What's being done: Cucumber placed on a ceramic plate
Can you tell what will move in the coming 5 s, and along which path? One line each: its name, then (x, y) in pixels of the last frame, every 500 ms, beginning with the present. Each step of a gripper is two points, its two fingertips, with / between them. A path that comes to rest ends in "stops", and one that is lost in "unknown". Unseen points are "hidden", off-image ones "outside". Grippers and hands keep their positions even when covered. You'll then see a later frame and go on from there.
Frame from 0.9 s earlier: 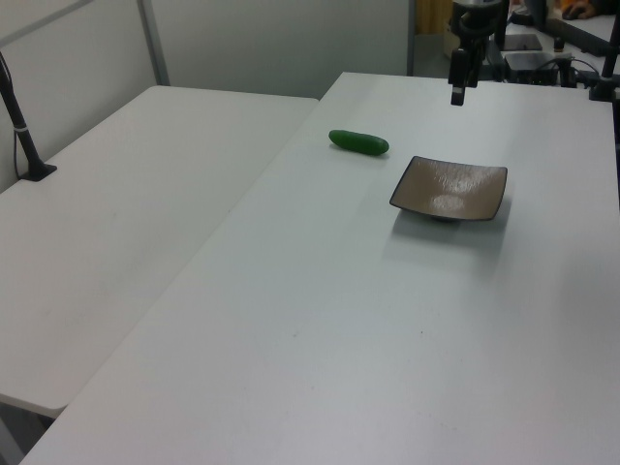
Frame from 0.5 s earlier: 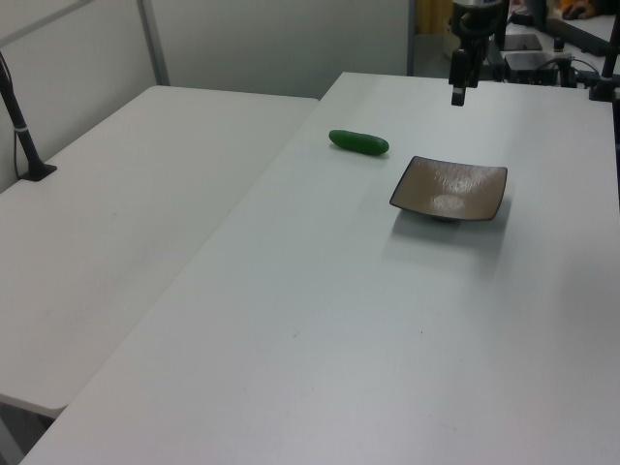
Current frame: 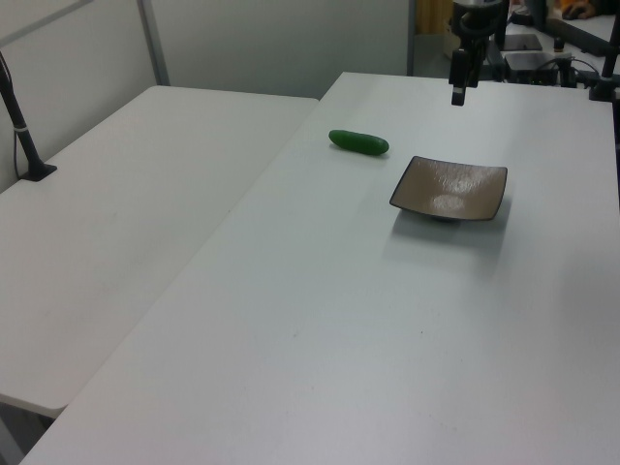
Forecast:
green cucumber: (359, 142) (359, 142) (359, 142) (359, 142) (359, 142) (359, 142) (359, 142) (360, 130) (376, 102) (419, 114) (450, 144)
gripper: (471, 88)/(458, 106) (448, 82)/(433, 99) (406, 73)/(387, 88) (392, 86)/(371, 101) (385, 107)/(365, 123) (381, 129)/(363, 146) (376, 141)/(364, 153) (371, 134)/(363, 142) (392, 100)/(383, 107) (436, 99)/(430, 107) (469, 139)/(466, 147)

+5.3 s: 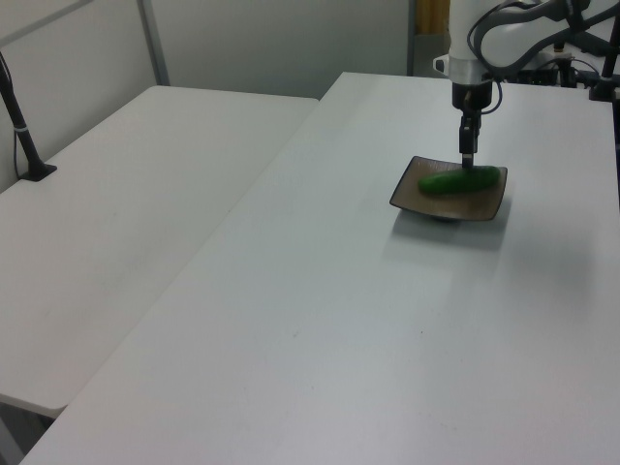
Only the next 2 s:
gripper: (472, 153)/(468, 167) (471, 143)/(464, 163) (464, 108)/(448, 126) (466, 88)/(451, 107) (467, 89)/(454, 110)

